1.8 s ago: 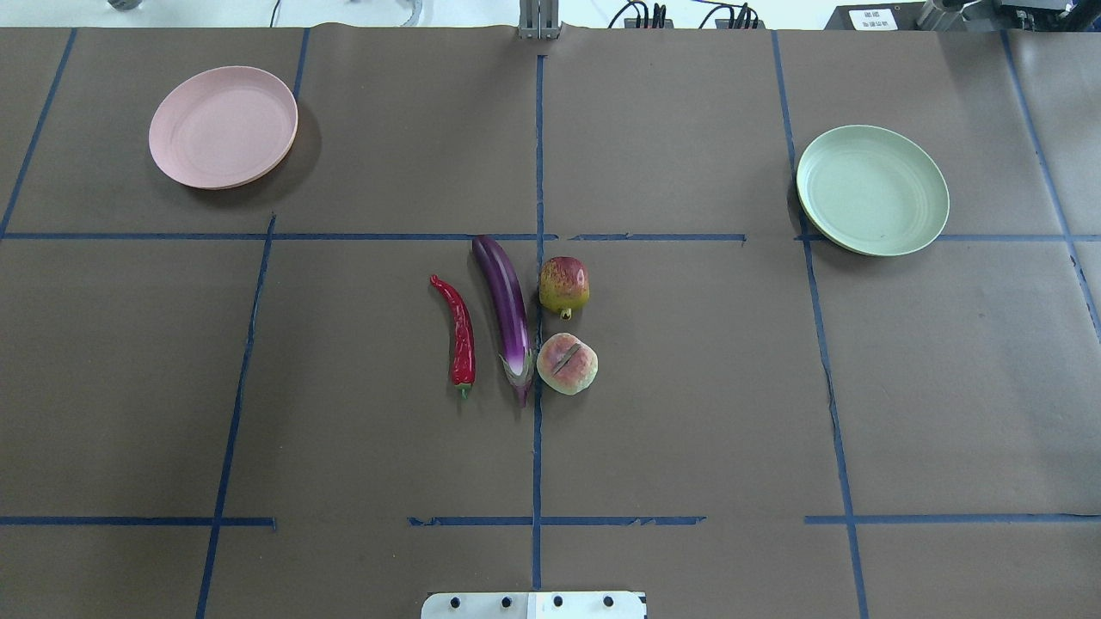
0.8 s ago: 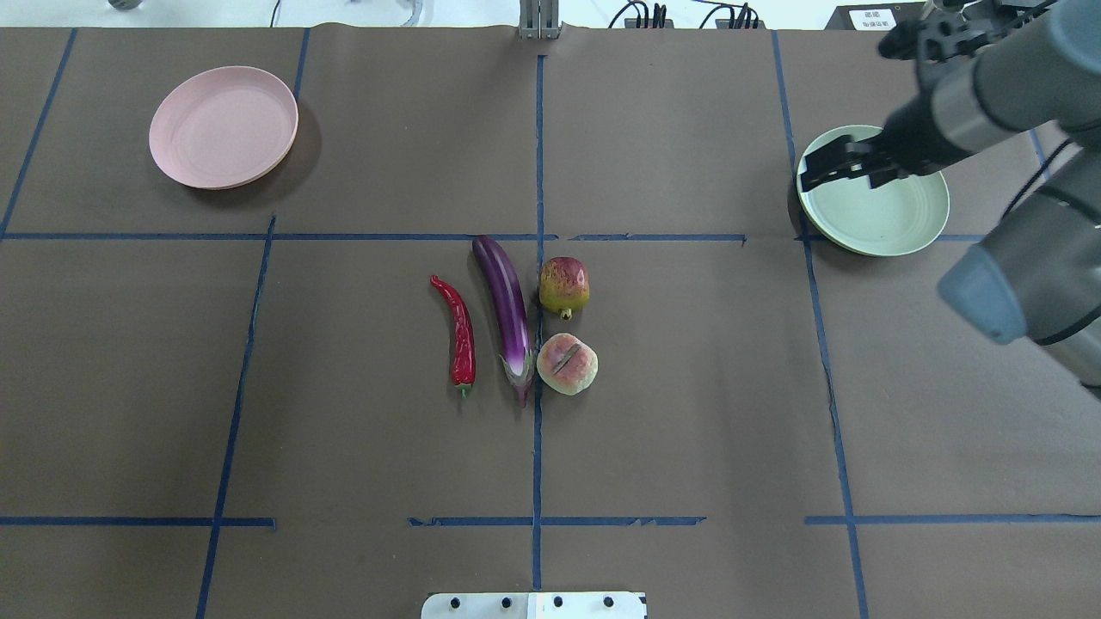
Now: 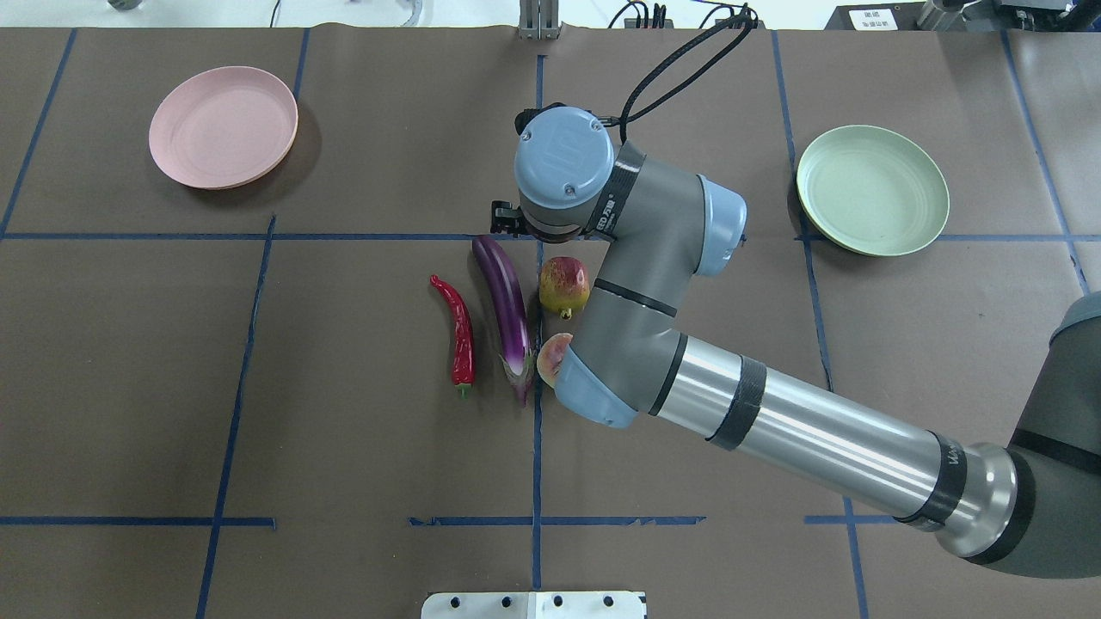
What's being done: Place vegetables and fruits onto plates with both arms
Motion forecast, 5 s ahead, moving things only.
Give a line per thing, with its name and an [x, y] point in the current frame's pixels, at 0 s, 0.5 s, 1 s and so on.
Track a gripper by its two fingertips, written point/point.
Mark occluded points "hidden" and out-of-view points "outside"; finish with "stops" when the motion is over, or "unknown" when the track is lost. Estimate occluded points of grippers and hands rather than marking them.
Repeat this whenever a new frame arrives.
red-green pomegranate: [564, 285] [564, 285] [566, 284] [614, 232] [770, 188] [901, 194] [929, 190] [917, 174] stops
robot's right gripper: [519, 230]/[584, 231] [531, 265]/[594, 263] [536, 282]/[594, 280] [563, 242]/[611, 241] [732, 182]/[778, 172] [898, 197]/[941, 182] [905, 203]/[959, 183] [827, 170]/[886, 158] [659, 242]/[730, 242] [565, 323]/[635, 335] [530, 336]/[595, 354]

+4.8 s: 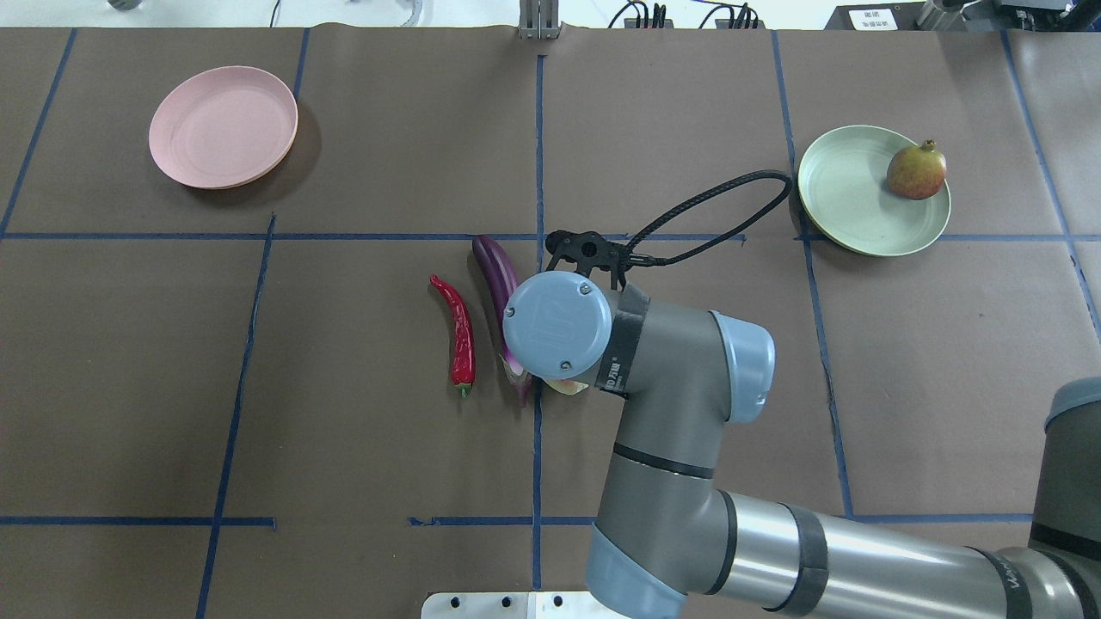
flat pink peach: [568, 363] hidden hidden hidden hidden [698, 253] [822, 220] [850, 218] [874, 216] stops
robot's right gripper: [541, 333]/[608, 350] [533, 340]/[596, 357] [541, 350]/[604, 366] [541, 362]/[600, 376] [563, 333]/[617, 338] [664, 255]/[721, 249] [796, 228]/[847, 214] [850, 212]/[898, 197] [855, 204]/[913, 186] [949, 146]/[1014, 135] outside

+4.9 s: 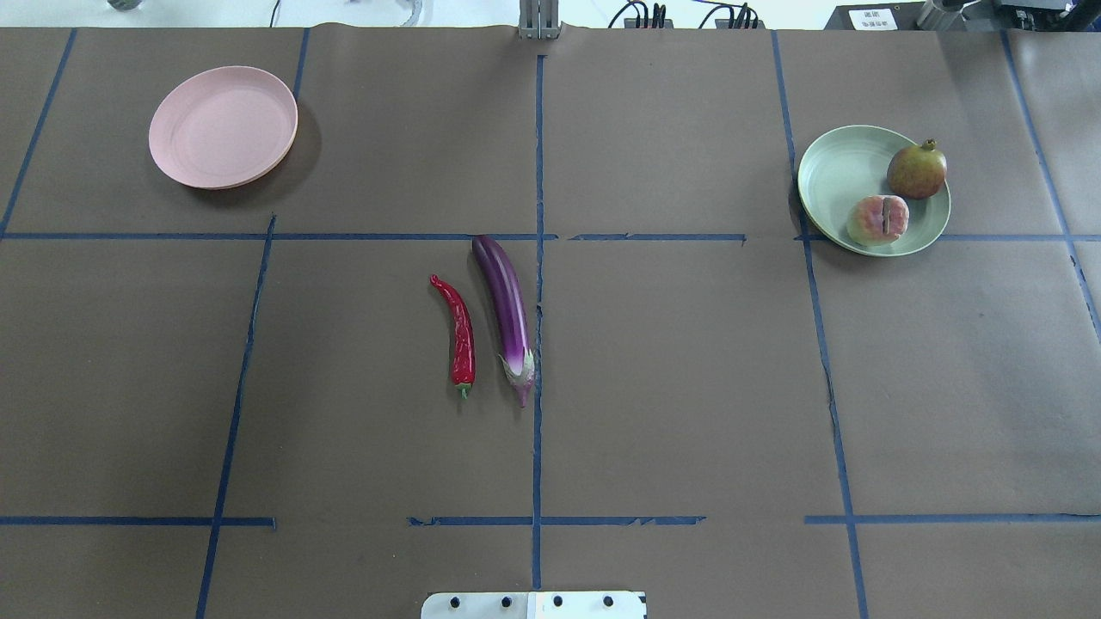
purple eggplant: [506, 315] [506, 315] [506, 315] [506, 315] [506, 315] [506, 315] [506, 314] [507, 305] [451, 249] [317, 130] [249, 109]
robot's left gripper: outside outside outside [197, 237]/[262, 248] [401, 284]/[467, 276] [468, 302]/[526, 290] [484, 319]/[535, 309] [497, 327]/[537, 320] [482, 266]/[506, 261] [315, 138]/[339, 137] [245, 125]/[265, 126]

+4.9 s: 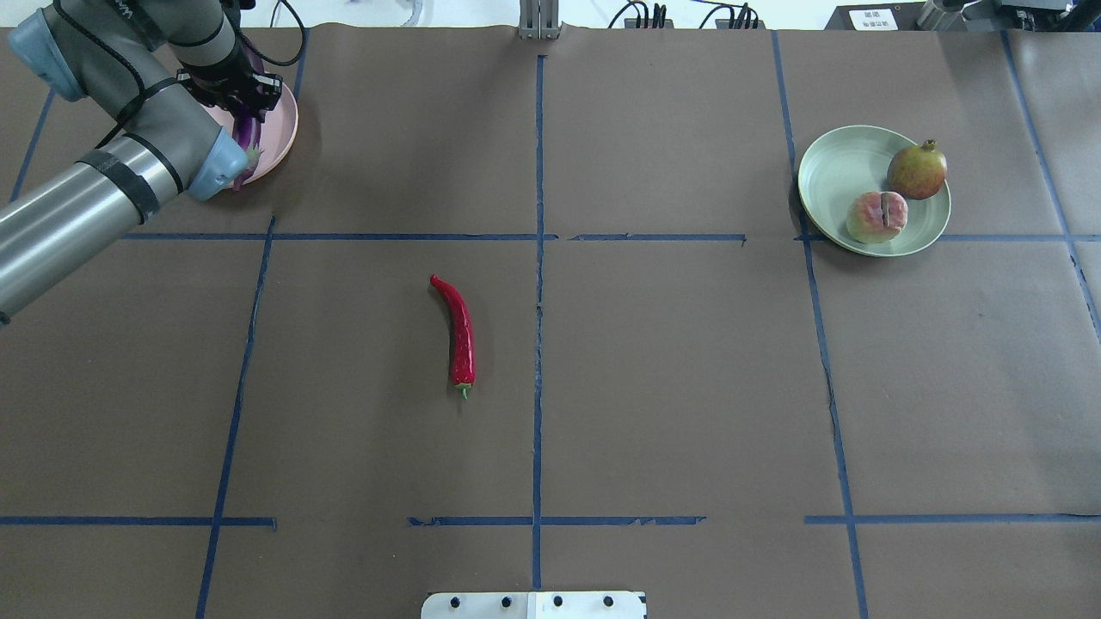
red chili pepper: [458, 334] [458, 334] [458, 334] [458, 334] [458, 334] [458, 334] [458, 334] [461, 330] [405, 248] [294, 155] [186, 92]
robot's left gripper: [248, 123]/[267, 124] [238, 117]/[277, 119] [233, 79]/[297, 77] [371, 204]/[437, 194] [454, 329]/[518, 324] [456, 349]/[520, 344] [440, 356]/[501, 352] [462, 362]/[485, 360] [429, 285]/[445, 283] [264, 137]/[281, 137] [190, 109]/[205, 110]

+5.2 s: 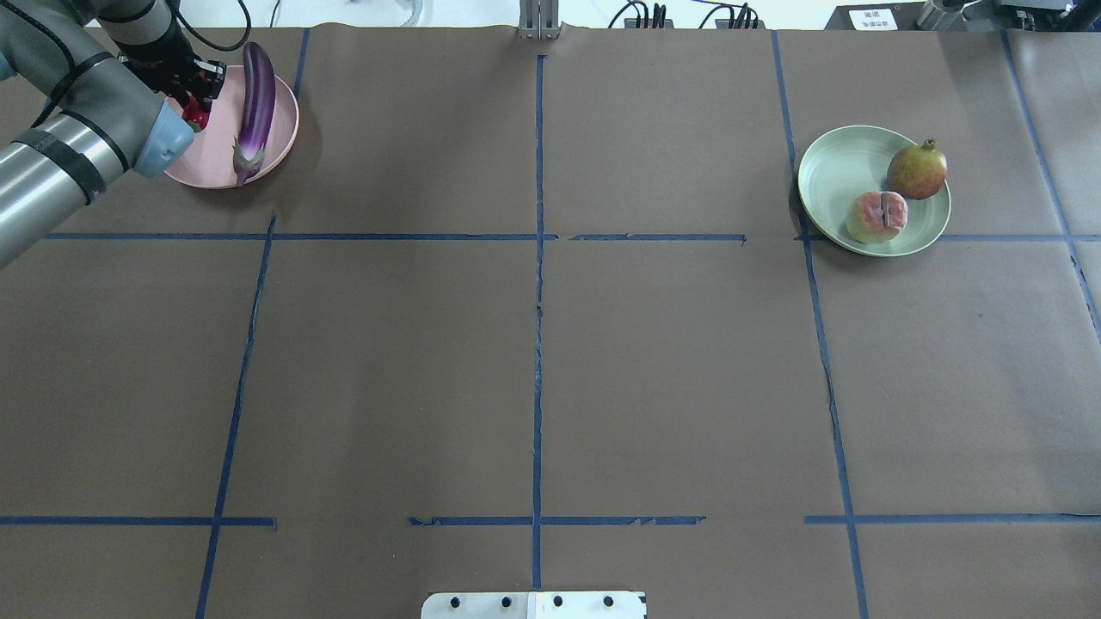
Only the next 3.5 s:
red chili pepper: [189, 95] [227, 106] [218, 110] stops
robot's left gripper: [194, 111]/[212, 113] [154, 105]/[212, 113] outside/[35, 88] outside outside outside stops

